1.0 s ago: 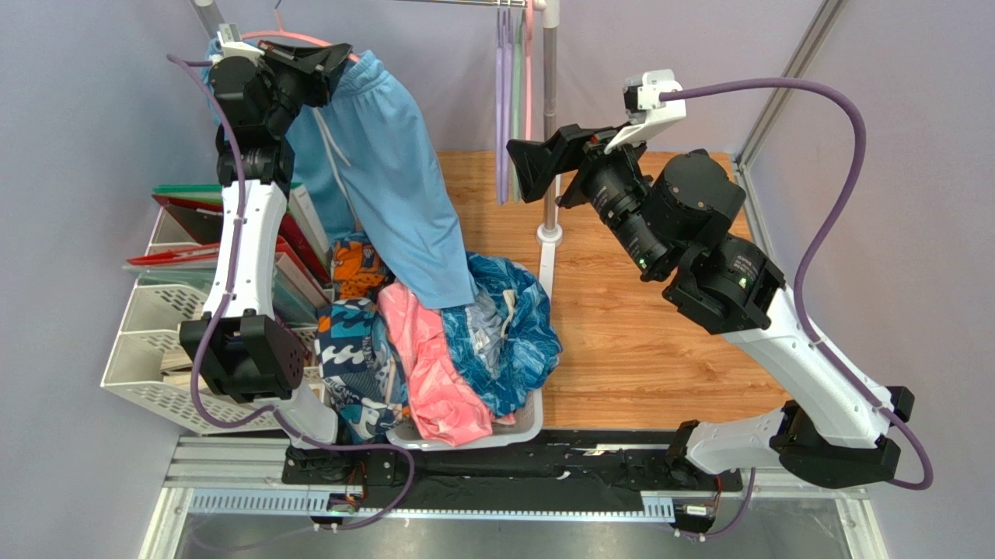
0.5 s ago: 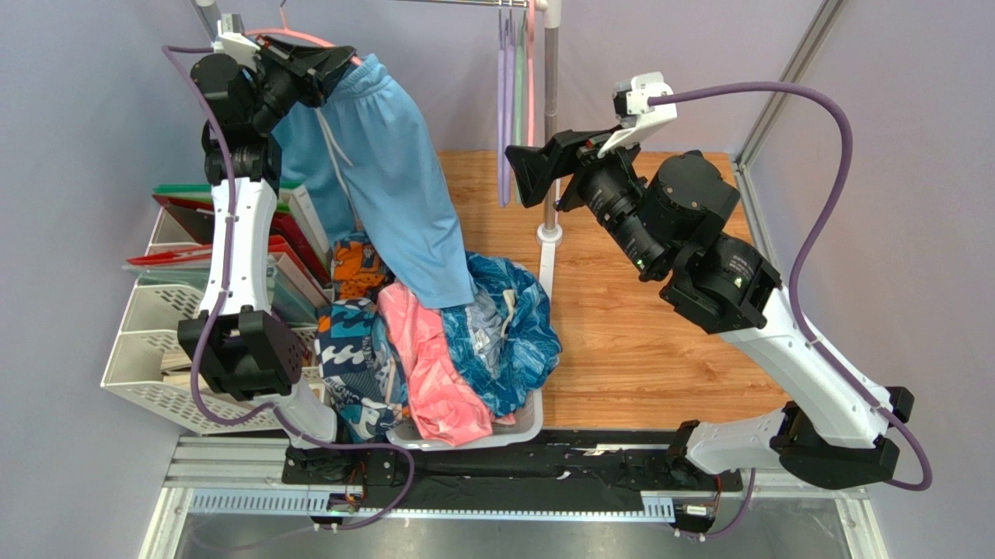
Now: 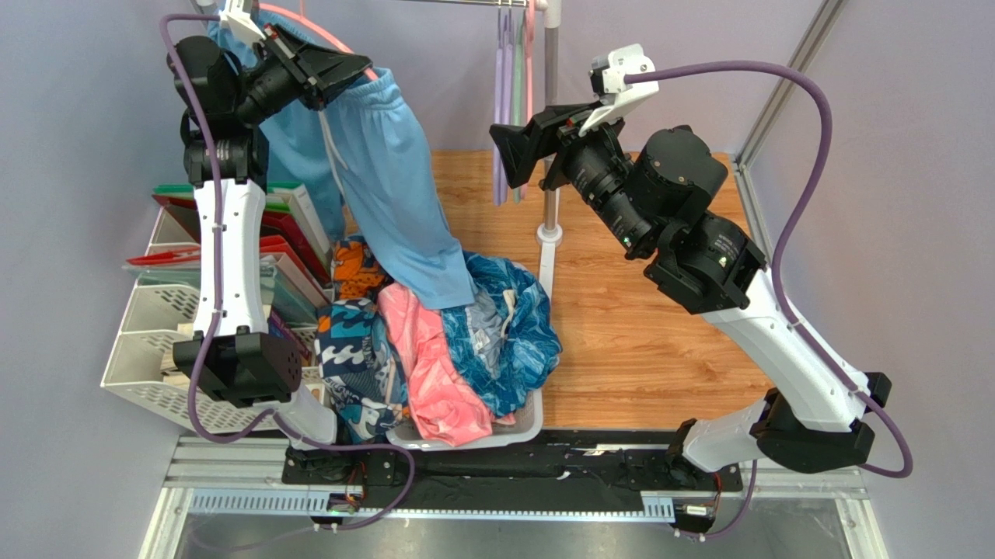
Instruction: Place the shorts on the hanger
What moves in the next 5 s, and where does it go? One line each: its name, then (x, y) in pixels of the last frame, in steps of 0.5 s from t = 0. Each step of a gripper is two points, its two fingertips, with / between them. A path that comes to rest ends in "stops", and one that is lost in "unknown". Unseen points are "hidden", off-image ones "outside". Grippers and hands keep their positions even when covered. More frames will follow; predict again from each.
light blue shorts: (355, 163) (376, 177) (381, 172) (382, 169) (390, 180) (392, 202) (392, 186) (389, 177) (379, 152) (384, 132) (393, 129)
pink hanger: (302, 34) (335, 60) (343, 50) (345, 44) (347, 48) (347, 57) (351, 52) (353, 51) (348, 47) (353, 45) (361, 42)
robot's left gripper: (370, 59)/(370, 59) (390, 79)/(390, 79) (400, 72)/(400, 72) (401, 62)/(401, 62) (387, 67)/(386, 60) (345, 82)/(361, 67) (345, 151)/(391, 193) (417, 223)/(420, 256) (360, 180)/(366, 204) (331, 154)/(340, 177) (384, 94)/(399, 117)
robot's right gripper: (496, 125)/(545, 108) (498, 133)/(546, 116) (497, 138)/(543, 122) (501, 141)/(547, 126) (502, 143)/(547, 129) (517, 156)/(562, 142) (528, 186)/(571, 168) (534, 201)/(576, 181) (546, 200)/(589, 181) stops

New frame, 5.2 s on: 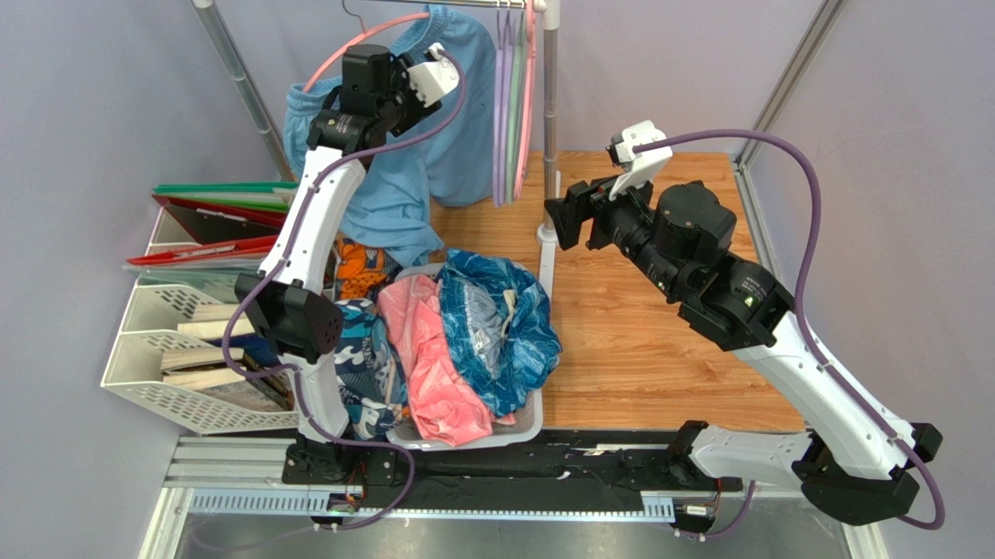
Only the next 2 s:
light blue shorts: (395, 132) (385, 125) (320, 132) (305, 127) (303, 123)
pink hanger: (364, 40) (346, 30) (256, 33) (246, 28) (246, 28)
robot's left gripper: (393, 85)/(410, 108) (367, 65)/(386, 80) (284, 71)/(306, 82) (302, 67)/(343, 91) (351, 133)/(388, 165)
robot's right gripper: (548, 201)/(591, 183) (547, 202)/(589, 184) (547, 202)/(589, 185) (545, 204)/(589, 185) (572, 208)/(623, 184)

